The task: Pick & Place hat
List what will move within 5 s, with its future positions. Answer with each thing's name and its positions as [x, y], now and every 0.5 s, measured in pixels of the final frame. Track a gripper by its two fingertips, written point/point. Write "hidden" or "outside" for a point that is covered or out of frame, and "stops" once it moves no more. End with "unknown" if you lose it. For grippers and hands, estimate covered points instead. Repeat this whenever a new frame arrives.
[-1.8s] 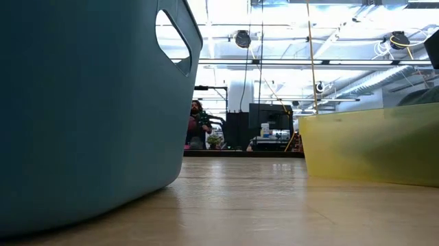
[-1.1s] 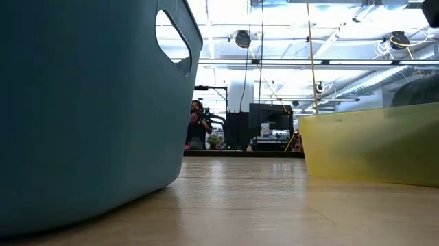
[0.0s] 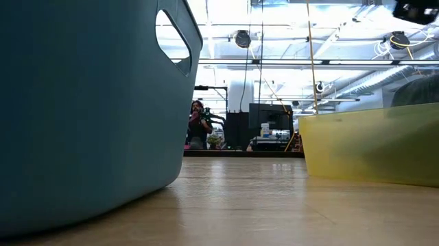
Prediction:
robot's right gripper: outside outside outside [306, 29]/[318, 32] [319, 66]/[334, 69] [318, 91]/[333, 92] [314, 111]/[328, 109] [328, 136]/[342, 132] [343, 152]/[355, 143] [349, 151]/[353, 148] [347, 139]/[347, 139]

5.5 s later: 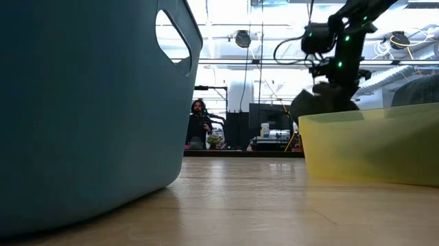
dark olive cap: [322, 111] [297, 72] [268, 22] hidden hidden hidden hidden hidden hidden hidden hidden
robot's right gripper: [340, 108]/[340, 108] [310, 73]/[311, 73] [280, 23]/[280, 23] outside outside outside outside outside outside outside outside

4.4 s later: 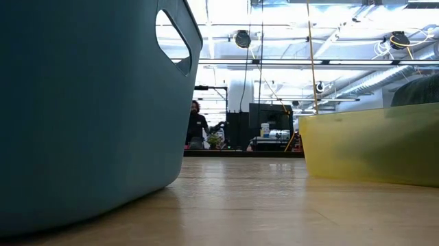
dark olive cap: hidden hidden hidden hidden hidden hidden hidden hidden hidden [305, 10] [335, 22]

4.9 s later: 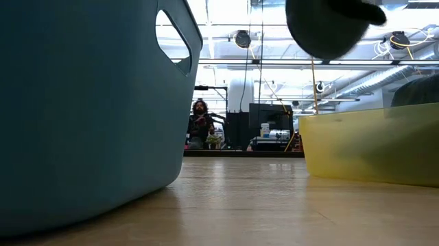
dark gray cap: [410, 124] [410, 125] [410, 126] [410, 130] [411, 134] [413, 139] [415, 142] stops
dark olive cap: [329, 19] [357, 35] [384, 52] [407, 64] [413, 81] [421, 112] [424, 126] [425, 117] stops
robot's right gripper: outside outside [342, 27]/[342, 27] [394, 28]/[393, 28] outside outside outside outside outside outside outside

